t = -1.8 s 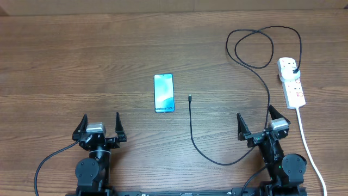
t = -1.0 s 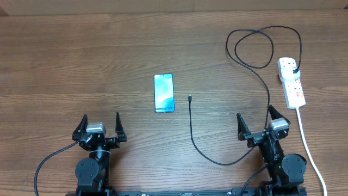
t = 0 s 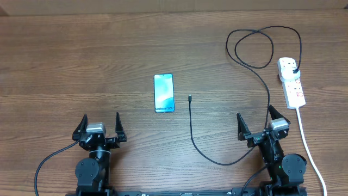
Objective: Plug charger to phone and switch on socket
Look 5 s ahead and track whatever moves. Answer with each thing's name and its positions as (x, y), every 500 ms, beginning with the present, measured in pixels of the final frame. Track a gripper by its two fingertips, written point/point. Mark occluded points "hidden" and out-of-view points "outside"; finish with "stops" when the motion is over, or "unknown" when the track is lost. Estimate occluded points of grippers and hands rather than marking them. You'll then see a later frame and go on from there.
robot's left gripper: (87, 116)/(117, 114) (87, 116)/(117, 114) (120, 116)/(135, 117) (107, 106)/(125, 119) (90, 90)/(120, 96) (119, 70)/(146, 71) (131, 76)/(164, 74) (144, 74)/(173, 72) (154, 84)/(180, 83) (159, 86)/(185, 84) (152, 85)/(177, 82)

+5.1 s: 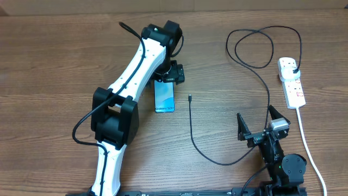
robot's left gripper: (151, 86)/(177, 83) (154, 92)/(178, 89) (154, 95)/(178, 93) (153, 92)/(177, 90) (153, 94)/(177, 93) (153, 95)/(177, 93) (153, 95)/(176, 94) (153, 95)/(176, 94) (153, 95)/(176, 94) (153, 95)/(173, 94) (154, 95)/(173, 94)

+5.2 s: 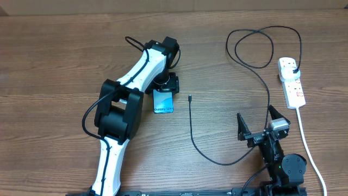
blue-screen smartphone: (163, 94) (165, 90) (181, 98) (190, 86) (188, 71) (187, 65) (183, 62) (182, 61) (180, 60) (180, 60) hidden
robot's left gripper: (154, 95)/(172, 94) (156, 92)/(174, 91) (172, 105)/(190, 99) (194, 94)/(206, 79) (185, 74)/(189, 55) (185, 72)/(188, 51) (181, 69)/(184, 48) stops
robot's right gripper: (239, 113)/(268, 105) (239, 113)/(268, 105) (239, 113)/(268, 105) (239, 113)/(268, 105) (235, 115)/(262, 105) (226, 132)/(242, 111) (229, 101)/(252, 95) (215, 102)/(238, 102) (184, 82)/(210, 76) (170, 76)/(194, 72) (173, 70)/(192, 68)

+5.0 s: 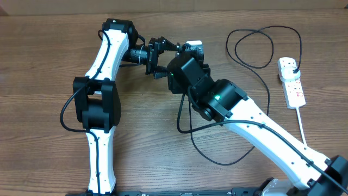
robot's left gripper: (179, 70)/(182, 50) (179, 70)/(182, 50) (179, 70)/(182, 50) (179, 70)/(182, 50) (179, 70)/(182, 50) (179, 70)/(182, 50) (179, 70)/(182, 49) (179, 71)/(182, 44) (180, 65)/(181, 49) (180, 62)/(181, 51) (180, 61)/(181, 53)
robot's right gripper: (173, 71)/(192, 69) (176, 68)/(191, 66) (175, 67)/(190, 66) (176, 67)/(188, 66) (179, 67)/(186, 66) (181, 67)/(184, 67) (184, 66)/(184, 66) (184, 62)/(184, 62) (188, 64)/(188, 64) (186, 65)/(186, 65) (184, 66)/(184, 66)

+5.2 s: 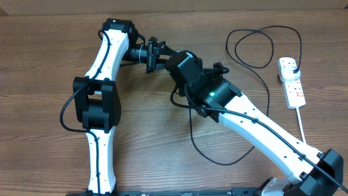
blue-screen smartphone: hidden hidden (182, 66) (168, 67) (139, 53) (119, 44) (117, 47) stops
robot's left gripper: (180, 61)/(181, 54) (181, 58)/(181, 56) (181, 58)/(181, 57) (164, 67)/(164, 67) (144, 47)/(145, 47) (117, 47)/(118, 47) stops
robot's right gripper: (184, 67)/(184, 67) (185, 65)/(185, 65) (179, 51)/(188, 78) (215, 69)/(241, 84) (211, 87)/(239, 96) (194, 96)/(222, 97) (193, 91)/(214, 91) (181, 100)/(200, 98) (184, 100)/(196, 99) (187, 101)/(196, 100) (188, 100)/(197, 99)

